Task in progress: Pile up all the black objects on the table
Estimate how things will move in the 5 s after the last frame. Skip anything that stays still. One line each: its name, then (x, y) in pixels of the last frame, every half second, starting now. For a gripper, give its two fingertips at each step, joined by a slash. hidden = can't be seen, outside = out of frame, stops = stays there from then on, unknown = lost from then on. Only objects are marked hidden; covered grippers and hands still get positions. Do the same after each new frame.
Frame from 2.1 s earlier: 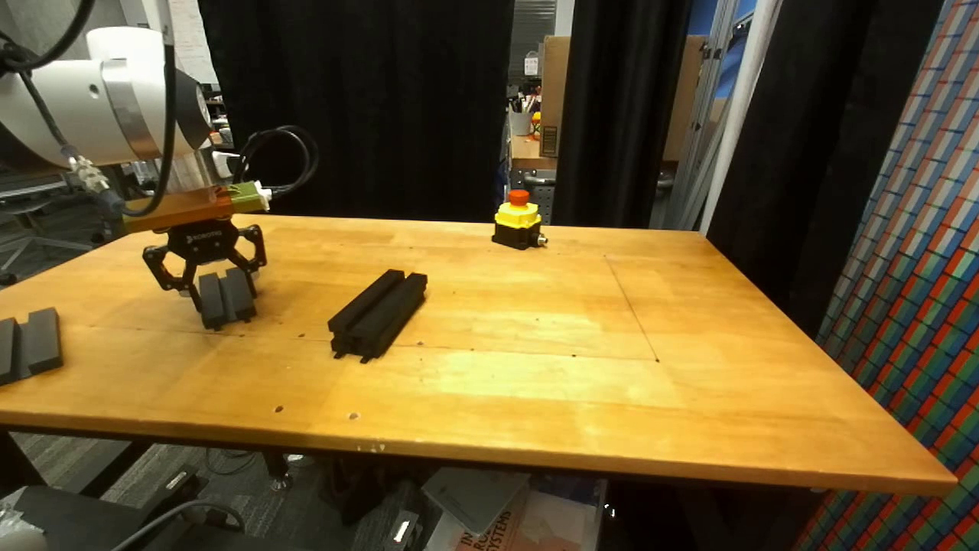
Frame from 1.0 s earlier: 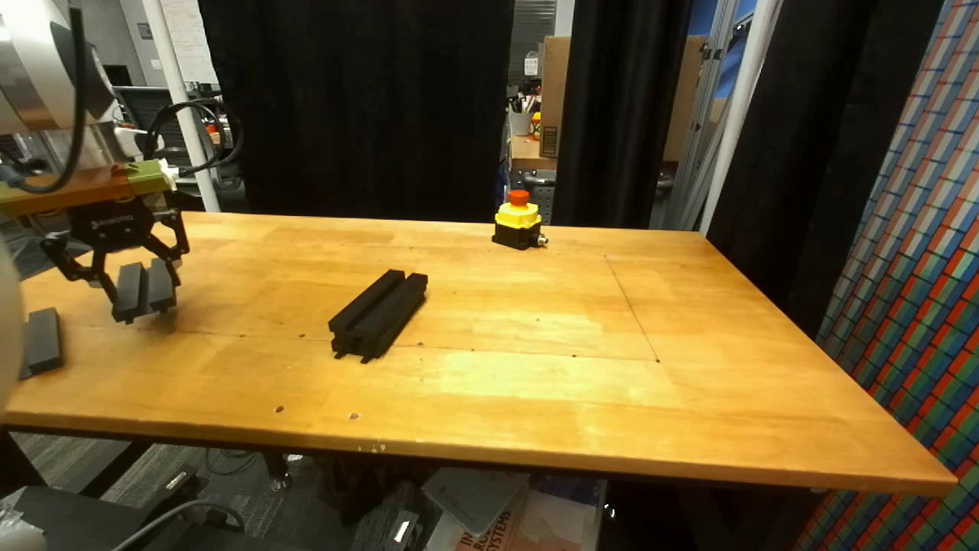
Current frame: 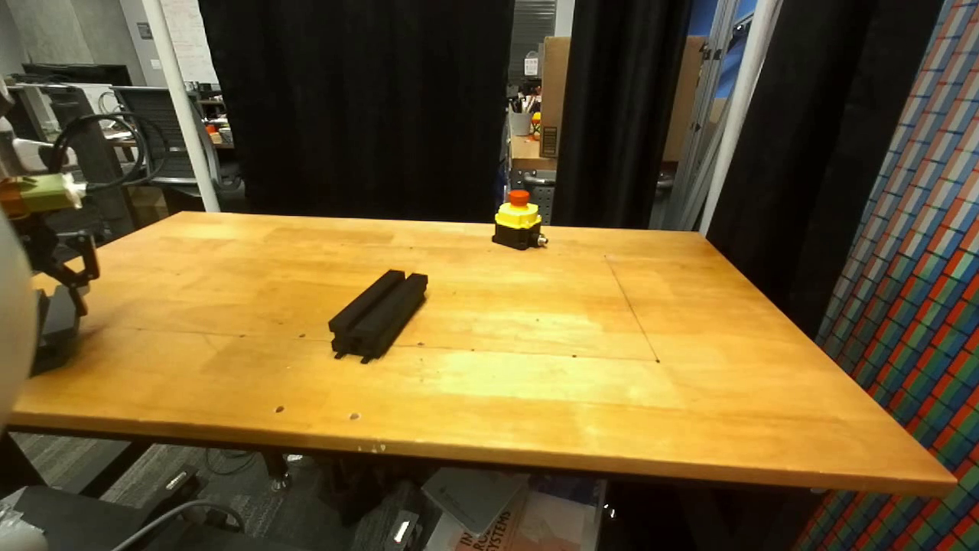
black grooved track piece: (43, 315) (31, 320) (20, 325) stops
gripper: (83, 311)/(13, 328) (50, 324)/outside (49, 320)/outside (48, 318)/outside (51, 317)/outside (53, 324)/outside (63, 318)/outside (58, 317)/outside (56, 322)/outside (59, 328)/outside (68, 335)/outside

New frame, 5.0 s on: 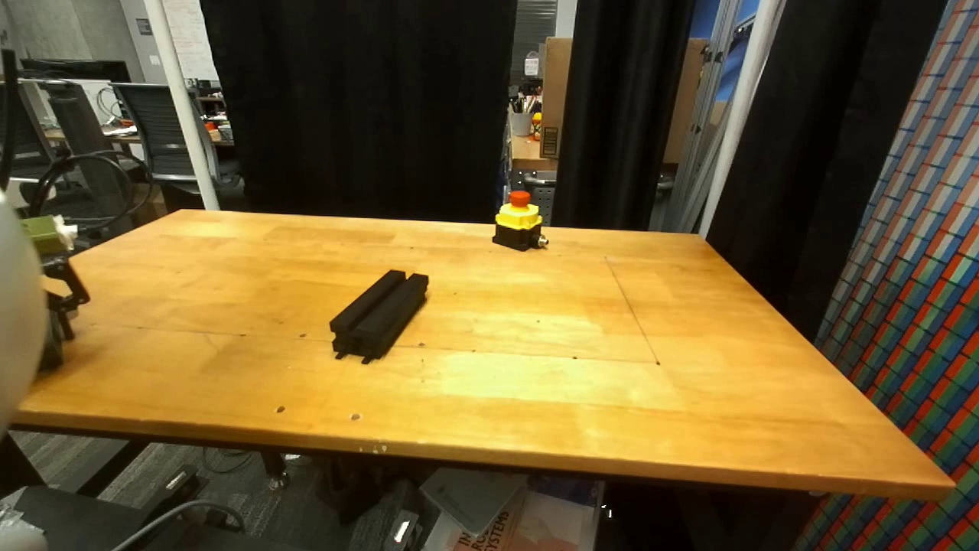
black grooved track piece: (21, 332) (29, 329) (37, 326) (109, 287) (184, 248) (275, 208) (341, 211) (363, 238) (362, 257) (360, 268) (365, 275)
black grooved track piece: (24, 346) (33, 343) (41, 340) (113, 300) (187, 260) (278, 221) (343, 223) (364, 251) (364, 269) (363, 280) (367, 287)
gripper: (68, 335)/outside (65, 333)/outside (79, 329)/(11, 349) (138, 299)/(78, 315) (218, 249)/(167, 262) (308, 211)/(263, 221) (375, 216)/(332, 224) (398, 246)/(354, 251) (399, 268)/(354, 270) (396, 279)/(351, 278) (398, 288)/(354, 285)

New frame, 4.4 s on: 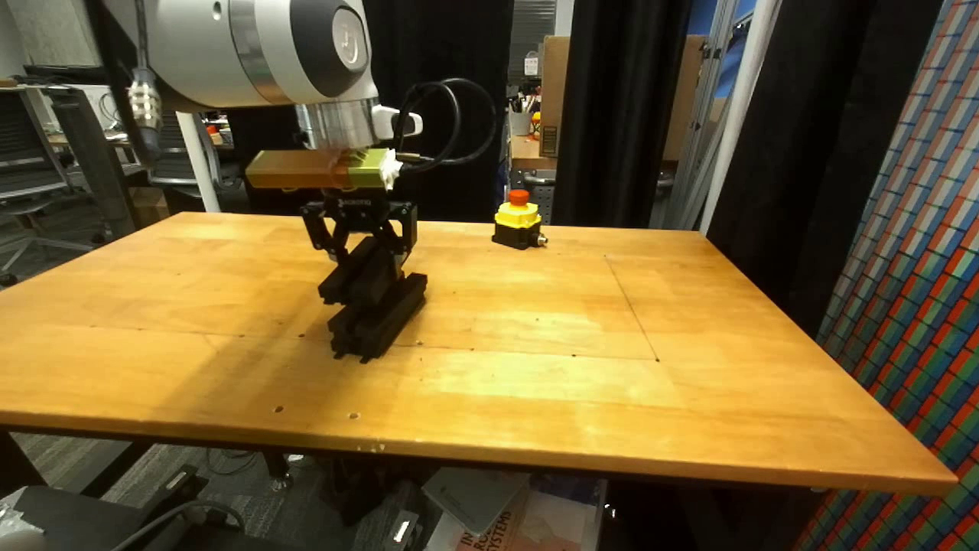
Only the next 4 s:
black grooved track piece: (359, 266) (364, 273) (369, 280) (373, 285) stops
black grooved track piece: (363, 279) (367, 285) (371, 292) (374, 297) stops
gripper: (396, 277)/(352, 277) (397, 286)/(352, 284) (402, 294)/(358, 291) (404, 297)/(361, 293) (404, 298)/(361, 294) (411, 294)/(353, 288) (403, 262)/(343, 261) (340, 195)/(265, 208) (269, 126)/(176, 149)

